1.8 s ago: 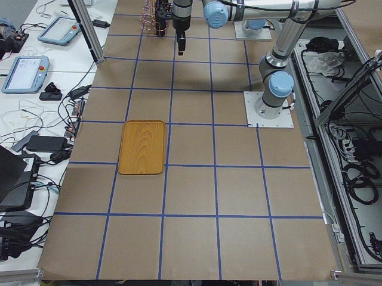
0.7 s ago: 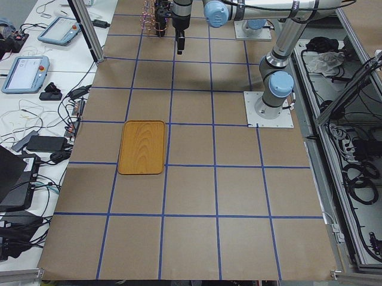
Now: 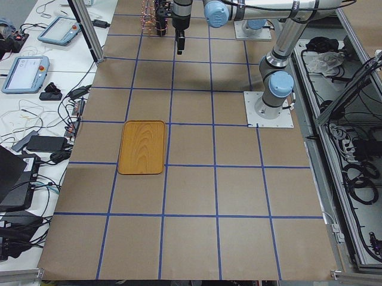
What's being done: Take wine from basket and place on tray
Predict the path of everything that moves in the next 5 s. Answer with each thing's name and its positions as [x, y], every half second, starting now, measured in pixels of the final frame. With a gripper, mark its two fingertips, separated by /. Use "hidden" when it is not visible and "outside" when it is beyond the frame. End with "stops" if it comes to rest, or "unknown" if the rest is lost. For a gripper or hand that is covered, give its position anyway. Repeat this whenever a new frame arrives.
dark wine bottle: [162, 14] [162, 12] [162, 10] [162, 8] [162, 6] [162, 5] [162, 3] [162, 2] [162, 1] hidden hidden

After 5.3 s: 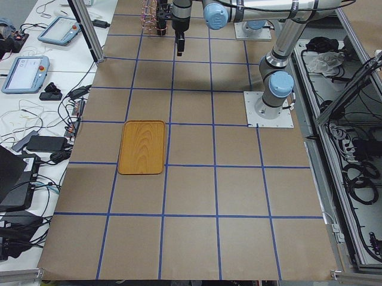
dark wine bottle: hidden hidden hidden [168, 6] [173, 16] [180, 33] [183, 41] [185, 50] [186, 55] stops
robot's left gripper: [180, 56]/[178, 44] [179, 56]/[178, 44] [179, 56]/[178, 43] [179, 56]/[178, 43] [180, 56]/[179, 44] [184, 53]/[183, 41] [193, 50]/[192, 38] [190, 51]/[189, 38] [190, 52]/[189, 39] [190, 52]/[188, 39] [187, 43]/[186, 30]
robot's right gripper: outside outside outside outside outside [186, 18]/[186, 15] [189, 38]/[189, 35] [191, 43]/[191, 40] [189, 43]/[189, 37] [185, 27]/[186, 19] [177, 6]/outside

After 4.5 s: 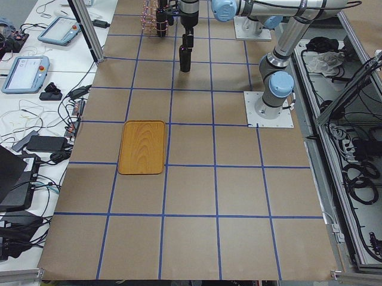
dark wine bottle: [185, 55] [185, 55] [185, 55] [186, 55] [186, 55] [186, 55] [186, 55] [185, 55] [183, 54] [172, 71] [160, 89]
robot's left gripper: [190, 52]/[189, 39] [187, 44]/[186, 30] [185, 40]/[185, 29] [184, 40]/[184, 30] [187, 43]/[186, 33] [188, 43]/[187, 33] [187, 43]/[187, 34] [187, 43]/[187, 38] [185, 41]/[186, 38] [175, 45]/[175, 41] [159, 69]/[159, 64]
robot's right gripper: [185, 29]/[187, 21] [178, 8]/outside outside outside outside outside outside outside stops

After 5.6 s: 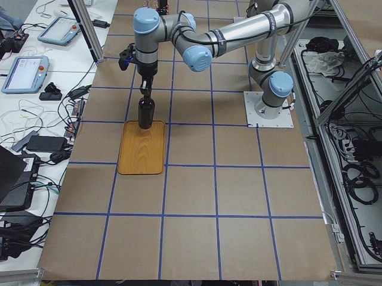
dark wine bottle: [146, 110] [147, 120] [148, 131] [149, 133] [151, 133] [151, 130] stops
robot's left gripper: [148, 97]/[149, 92] [144, 117]/[147, 111] [148, 122]/[150, 117] [149, 124]/[152, 118] [150, 123]/[152, 118] [151, 119]/[153, 114] [151, 118]/[152, 113] [151, 119]/[153, 112] [150, 117]/[154, 105] [151, 101]/[154, 89] [154, 72]/[156, 61]

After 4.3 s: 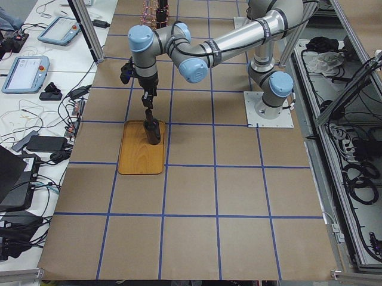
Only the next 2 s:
robot's left gripper: [151, 108]/[155, 96] [152, 83]/[155, 72] [160, 58]/[161, 47] [171, 48]/[172, 38] [171, 45]/[172, 35]

